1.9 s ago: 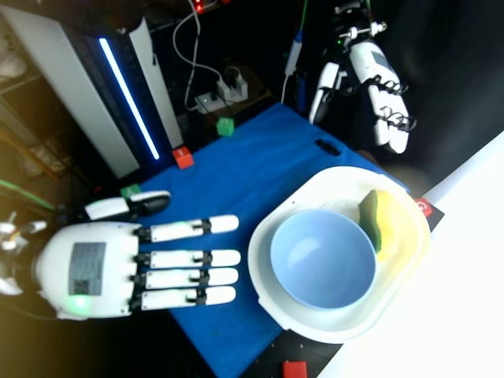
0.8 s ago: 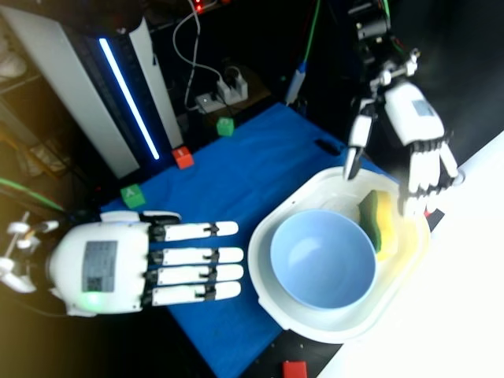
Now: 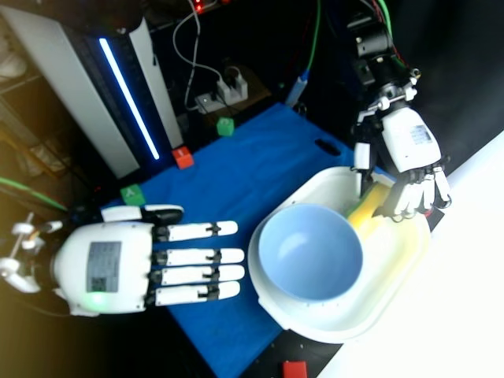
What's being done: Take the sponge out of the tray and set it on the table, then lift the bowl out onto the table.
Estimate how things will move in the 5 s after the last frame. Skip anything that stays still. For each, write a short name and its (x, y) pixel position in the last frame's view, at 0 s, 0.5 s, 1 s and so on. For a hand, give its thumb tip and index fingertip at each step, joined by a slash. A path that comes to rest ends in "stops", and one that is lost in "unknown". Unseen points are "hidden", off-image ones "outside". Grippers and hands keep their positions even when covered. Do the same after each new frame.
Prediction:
yellow and green sponge: (368, 211) (380, 181) (313, 131) (283, 131) (261, 132) (253, 135) (246, 137) stops
light blue bowl: (310, 253) (306, 258) (306, 258) (306, 258) (306, 258) (306, 258) (306, 258) (306, 258) (308, 259) (311, 260) (317, 264)
left robot hand: (183, 213)/(237, 228) (186, 209)/(239, 226) (187, 210)/(239, 224) (187, 210)/(238, 224) (186, 208)/(239, 221) (185, 201)/(242, 213) (193, 197)/(255, 207) (235, 199)/(308, 213) (249, 208)/(315, 223) (264, 218)/(323, 234) (270, 225)/(327, 242)
right robot hand: (361, 196)/(377, 214) (375, 164)/(396, 182) (313, 104)/(324, 124) (286, 108)/(294, 129) (276, 108)/(293, 125) (292, 102)/(335, 108) (302, 98)/(368, 96) (294, 101)/(359, 99) (290, 103)/(354, 105) (287, 106)/(349, 111) (285, 107)/(345, 114)

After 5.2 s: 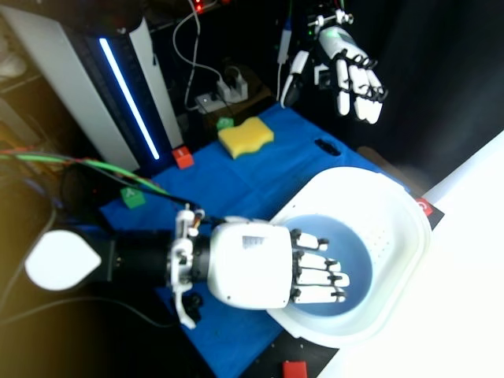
light blue bowl: (320, 265) (318, 265) (321, 264) (321, 265) (311, 274) (302, 273) (286, 259) (217, 216) (209, 194) (216, 187) (218, 186)
white perforated tray: (343, 258) (341, 258) (338, 258) (335, 259) (332, 261) stops
left robot hand: (270, 228)/(328, 245) (277, 228)/(328, 236) (277, 229)/(319, 242) (276, 229)/(312, 245) (273, 226)/(307, 243) (267, 221)/(303, 235) (251, 204)/(289, 216) (209, 165)/(234, 165) (203, 154)/(223, 158) (199, 146)/(226, 156) (168, 140)/(199, 156)
right robot hand: (284, 107)/(343, 114) (282, 109)/(339, 117) (282, 108)/(340, 116) (283, 107)/(340, 115) (283, 108)/(340, 117) (283, 109)/(338, 118) (281, 108)/(338, 118) (279, 105)/(337, 115) (281, 103)/(340, 111) (282, 103)/(341, 109) (279, 94)/(344, 107)

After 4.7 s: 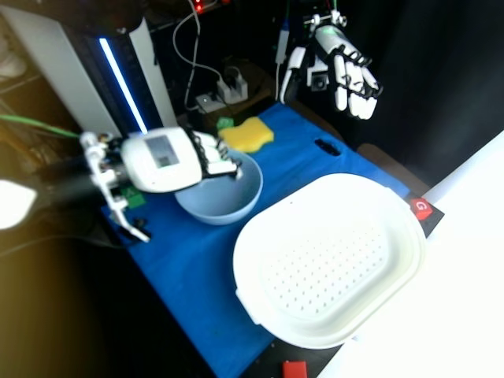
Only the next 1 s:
left robot hand: (196, 143)/(228, 153) (150, 138)/(180, 159) (104, 134)/(132, 165)
right robot hand: (283, 103)/(341, 109) (277, 88)/(345, 106) (272, 72)/(350, 102)

